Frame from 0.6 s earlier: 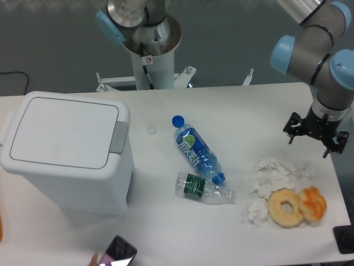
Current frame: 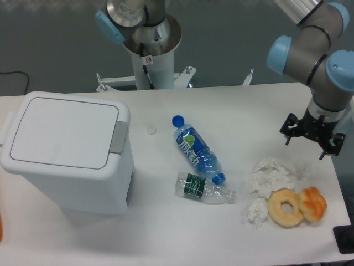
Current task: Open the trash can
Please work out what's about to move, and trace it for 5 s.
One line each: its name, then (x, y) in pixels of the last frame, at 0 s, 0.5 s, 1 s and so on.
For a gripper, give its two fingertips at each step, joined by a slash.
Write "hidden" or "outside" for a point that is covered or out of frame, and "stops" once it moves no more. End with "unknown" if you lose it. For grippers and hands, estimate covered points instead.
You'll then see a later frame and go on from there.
white trash can lid: (64, 133) (64, 133) (64, 133) (64, 133) (64, 133) (64, 133) (64, 133) (64, 133) (47, 123) (26, 111) (27, 108)
gripper: (322, 154)/(290, 142) (304, 154)/(271, 142) (263, 145)/(230, 131) (214, 127)/(196, 121) (183, 130)/(179, 129) (151, 140)/(147, 139) (132, 140)/(128, 139) (125, 141)/(121, 140) stops

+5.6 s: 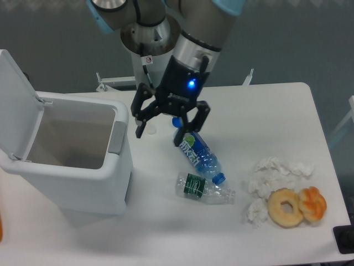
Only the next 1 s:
gripper: (168, 144)/(132, 136) (223, 156)/(186, 151) (253, 154)/(217, 152)

